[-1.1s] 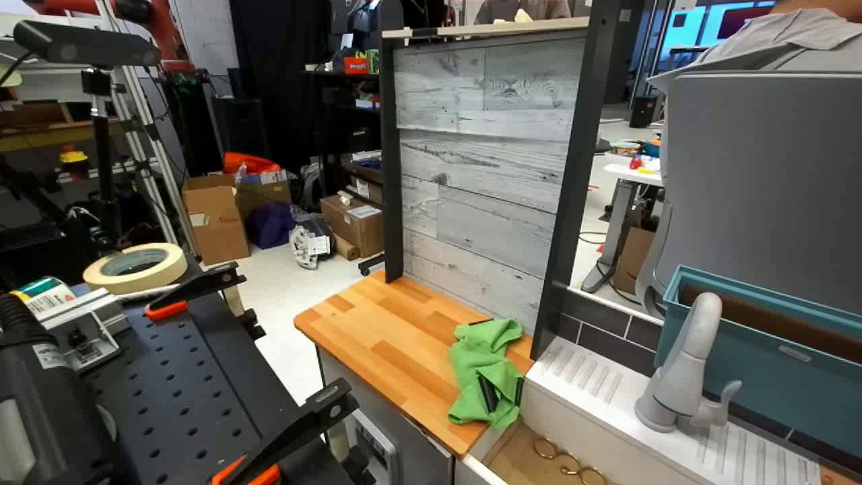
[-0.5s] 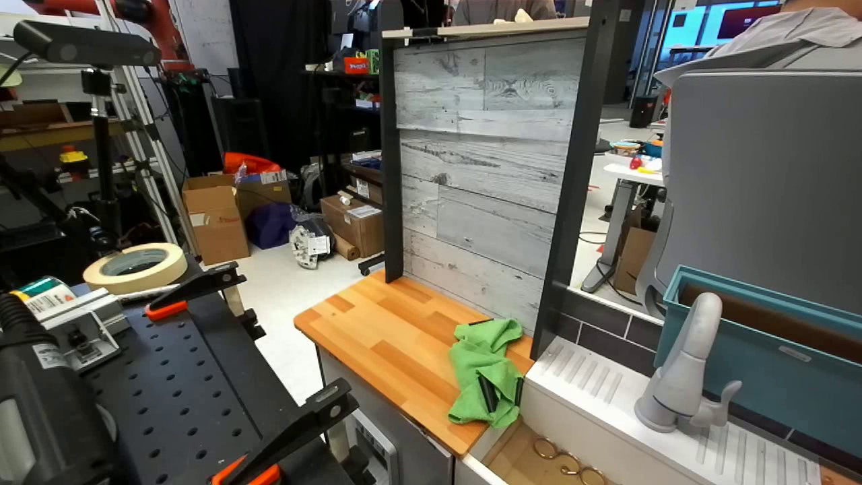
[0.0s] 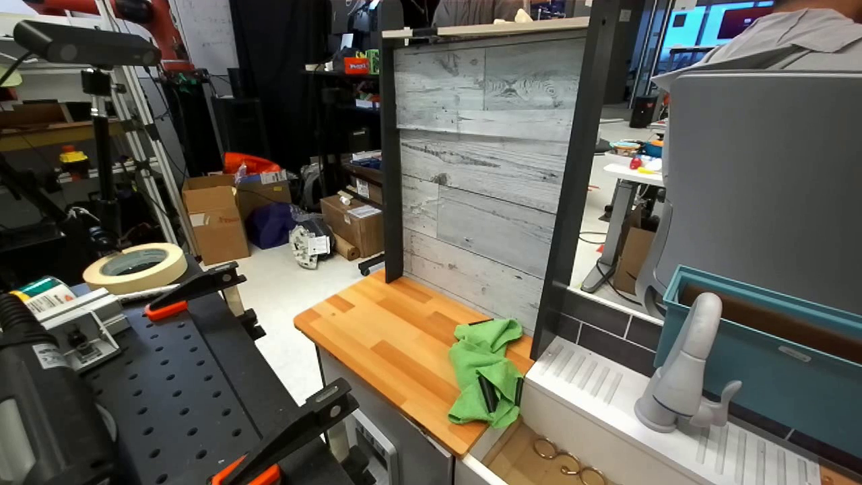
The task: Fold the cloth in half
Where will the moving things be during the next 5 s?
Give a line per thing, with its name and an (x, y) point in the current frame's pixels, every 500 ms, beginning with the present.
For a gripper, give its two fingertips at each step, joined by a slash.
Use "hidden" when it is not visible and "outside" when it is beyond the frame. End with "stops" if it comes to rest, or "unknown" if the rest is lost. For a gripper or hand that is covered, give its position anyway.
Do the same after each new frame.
gripper: outside outside/(306, 24) (428, 180)/(407, 160) (460, 218)/(435, 192) (462, 226)/(437, 200) (464, 270)/(438, 244) (468, 294)/(443, 269) (468, 316)/(442, 292) (465, 319)/(439, 295) (473, 331)/(446, 305) (468, 335)/(444, 314)

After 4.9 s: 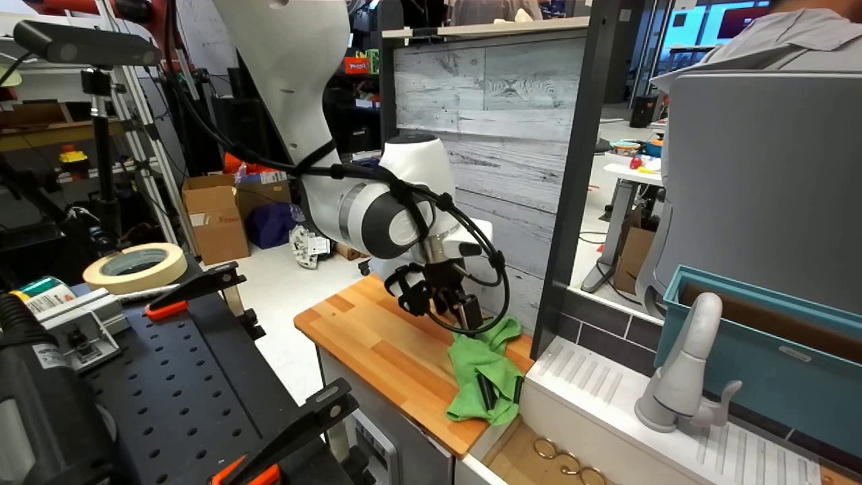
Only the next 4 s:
green cloth: (485, 368) (470, 353) (463, 349) (462, 339) (478, 326) (484, 343) (474, 355) stops
gripper: (468, 337)/(443, 313) (463, 326)/(452, 317) (451, 321)/(448, 319) (449, 297)/(446, 295) (472, 264)/(469, 261) (483, 304)/(480, 301) (458, 354)/(455, 350) (459, 379)/(455, 374) (479, 374)/(461, 351)

